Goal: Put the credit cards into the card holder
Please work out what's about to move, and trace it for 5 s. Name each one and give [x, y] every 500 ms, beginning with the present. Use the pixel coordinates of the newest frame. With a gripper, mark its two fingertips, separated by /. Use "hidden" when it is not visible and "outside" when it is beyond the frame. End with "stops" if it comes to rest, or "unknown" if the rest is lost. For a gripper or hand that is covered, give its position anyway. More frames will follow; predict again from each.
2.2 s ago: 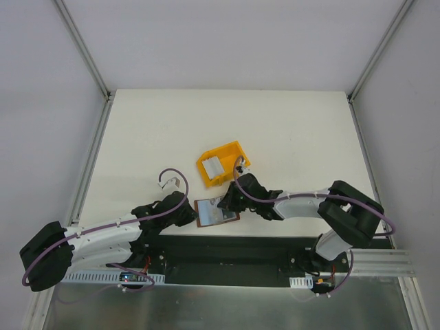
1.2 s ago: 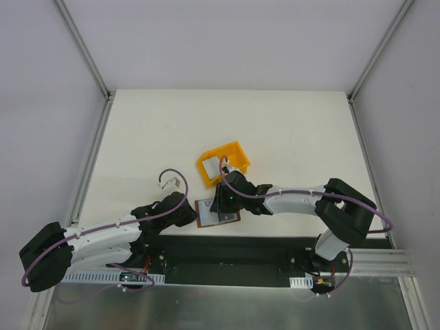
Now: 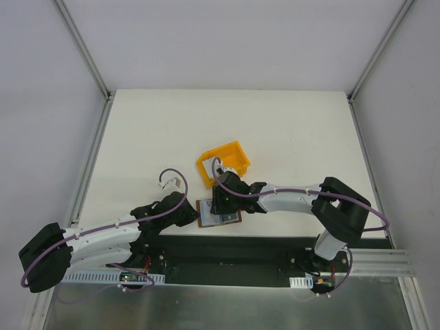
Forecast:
robot's right gripper: [212, 211]/[218, 210] [214, 211]/[220, 210] [209, 214]/[216, 213] [211, 210]/[218, 209] [210, 209]/[220, 207] [207, 210]/[217, 207] [211, 209]/[219, 207] [217, 206]/[225, 204] [223, 204]/[232, 201] [220, 208]/[232, 205] [221, 213]/[233, 210]

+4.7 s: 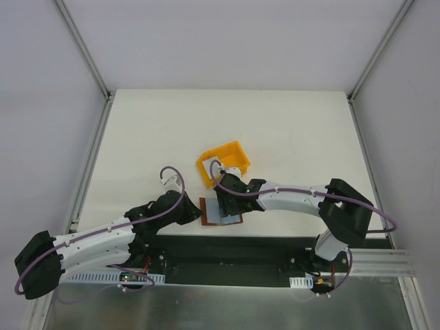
robot's right gripper: [223, 213]/[236, 210] [217, 212]/[229, 210] [197, 217]/[208, 214] [200, 206]/[211, 202] [212, 175]/[225, 173] [213, 162]/[227, 160] [210, 167]/[223, 165] [212, 166]/[221, 166] [215, 164]/[218, 163] [221, 159]/[221, 159] [231, 153]/[231, 153]

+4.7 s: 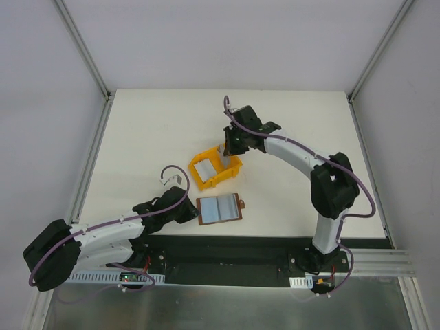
silver credit card: [223, 155] [224, 186] [224, 206] [223, 209] [221, 211] [219, 211] [217, 212] [215, 213] [213, 213] stops
robot's right gripper: [226, 154]/[226, 154] [235, 176]/[235, 176] [226, 207]/[226, 207] [226, 210]/[226, 210] [222, 210]/[222, 210] [222, 210]/[222, 210] [215, 211]/[220, 212] [213, 209]/[221, 209] [208, 215]/[214, 214] [216, 209]/[220, 209] [211, 215]/[211, 215]

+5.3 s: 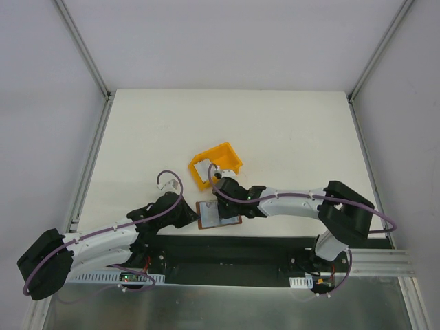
robot's left gripper: [199, 216]/[199, 216] [199, 216]/[199, 216] [199, 216]/[199, 216] [199, 216]/[199, 216] [199, 216]/[199, 216] [203, 212]/[203, 212] [209, 209]/[209, 209] [218, 207]/[218, 207] [202, 218]/[202, 218] [200, 220]/[200, 220] [199, 220]/[199, 220]
robot's right gripper: [220, 213]/[220, 213] [214, 215]/[221, 213] [210, 215]/[217, 214] [212, 215]/[215, 214] [217, 208]/[221, 207] [227, 210]/[230, 209] [235, 211]/[237, 211] [237, 211]/[239, 210] [234, 208]/[237, 207] [230, 213]/[233, 212] [225, 209]/[225, 209]

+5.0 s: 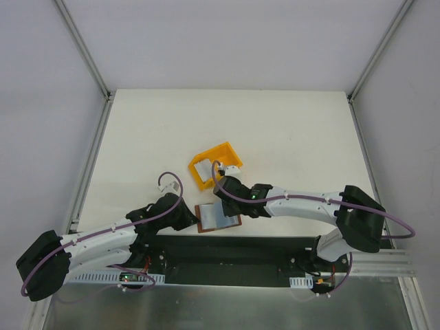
robot's right gripper: [225, 209]/[225, 209] [228, 209]/[229, 208] [224, 211]/[230, 209] [223, 213]/[230, 212] [224, 214]/[231, 213] [206, 216]/[213, 215] [211, 206]/[218, 205] [226, 215]/[234, 213] [209, 217]/[216, 216] [209, 209]/[217, 207] [225, 214]/[234, 212]

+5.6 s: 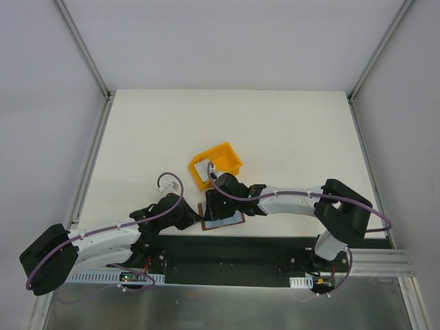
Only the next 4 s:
robot's right gripper: [205, 219]/[212, 217] [204, 210]/[212, 207] [225, 214]/[234, 212] [209, 217]/[217, 215] [201, 217]/[209, 214] [224, 214]/[234, 213] [212, 218]/[220, 216] [196, 221]/[204, 218] [207, 182]/[218, 179]

